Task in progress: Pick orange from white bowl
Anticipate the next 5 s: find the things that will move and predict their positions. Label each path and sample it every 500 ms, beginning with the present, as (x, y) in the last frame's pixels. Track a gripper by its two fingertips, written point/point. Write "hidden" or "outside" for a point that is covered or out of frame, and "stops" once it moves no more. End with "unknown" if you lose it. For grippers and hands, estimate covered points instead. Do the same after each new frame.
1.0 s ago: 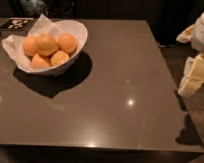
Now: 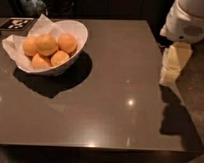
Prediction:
robot gripper: (166, 85)/(165, 74) (147, 74)/(146, 64) (136, 67)/(135, 58) (123, 59)/(122, 50) (113, 54)/(112, 45) (99, 49)/(98, 40) (77, 44)/(76, 35) (61, 42)/(59, 33) (56, 45)/(55, 36) (52, 52)/(50, 41) (51, 53)/(49, 41)

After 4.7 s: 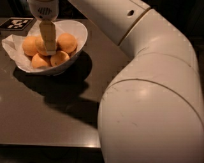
yellowish orange: (46, 45) (46, 45) (46, 45) (46, 45) (46, 45) (46, 45) (46, 45) (46, 45) (46, 45) (46, 42) (49, 39)
robot gripper: (51, 54)/(49, 42) (50, 52)/(48, 40) (51, 52)/(48, 39) (51, 51)/(48, 39) (49, 51)/(47, 39) (49, 53)/(46, 40) (49, 54)/(47, 41) (49, 54)/(47, 42) (49, 53)/(47, 42) (50, 52)/(48, 40) (53, 51)/(51, 39)

